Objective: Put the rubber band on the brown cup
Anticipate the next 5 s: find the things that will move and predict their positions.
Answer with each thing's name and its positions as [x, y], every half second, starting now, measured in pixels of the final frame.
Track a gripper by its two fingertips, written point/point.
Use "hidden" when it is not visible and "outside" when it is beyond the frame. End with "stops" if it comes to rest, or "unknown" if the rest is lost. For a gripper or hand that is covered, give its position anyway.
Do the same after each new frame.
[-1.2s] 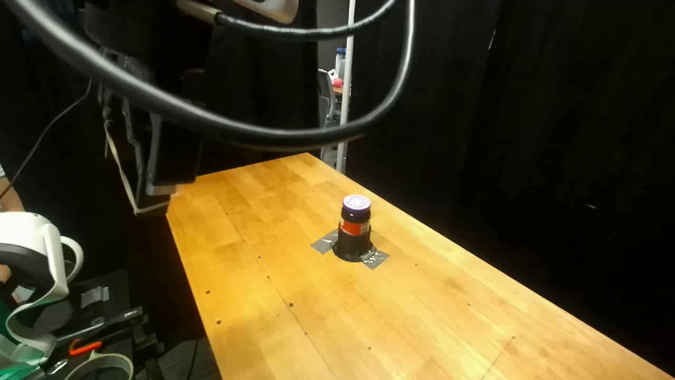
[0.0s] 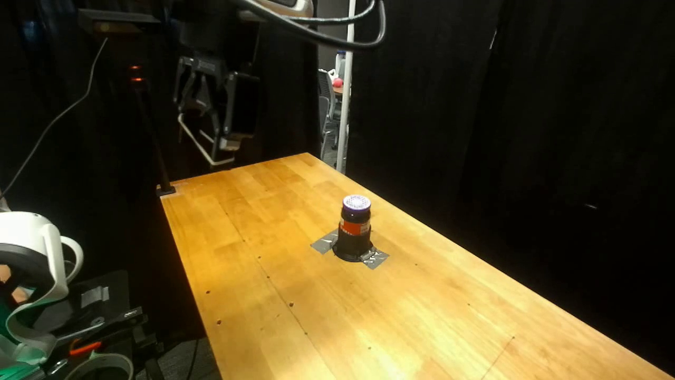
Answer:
beige rubber band: [206, 141] [264, 143] [309, 159] [341, 177] [359, 190] [363, 196] [362, 203] [360, 210] [352, 216] [346, 227] [347, 233]
gripper: [221, 170]/[191, 146] [279, 161]/[251, 148] [325, 172]/[300, 159] [357, 189]/[333, 177] [373, 198]/[349, 187] [379, 205]/[355, 193] [379, 216]/[355, 204] [375, 219]/[351, 206] [364, 224]/[341, 209] [356, 240]/[334, 222] [353, 242]/[339, 230]

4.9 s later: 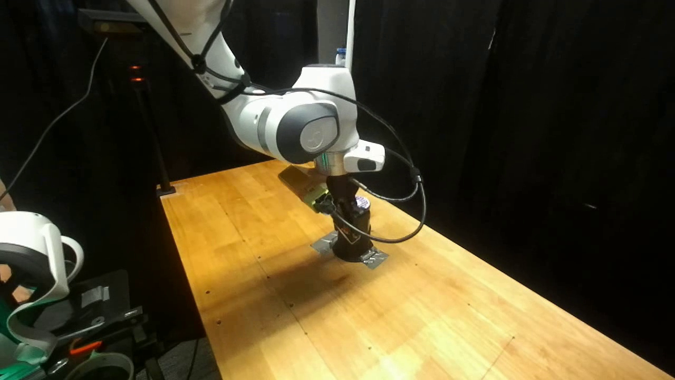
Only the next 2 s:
gripper: [354, 242]/[338, 228] [347, 240]/[344, 237] [342, 226]/[339, 224] [331, 217]/[328, 216] [329, 209]/[326, 208]

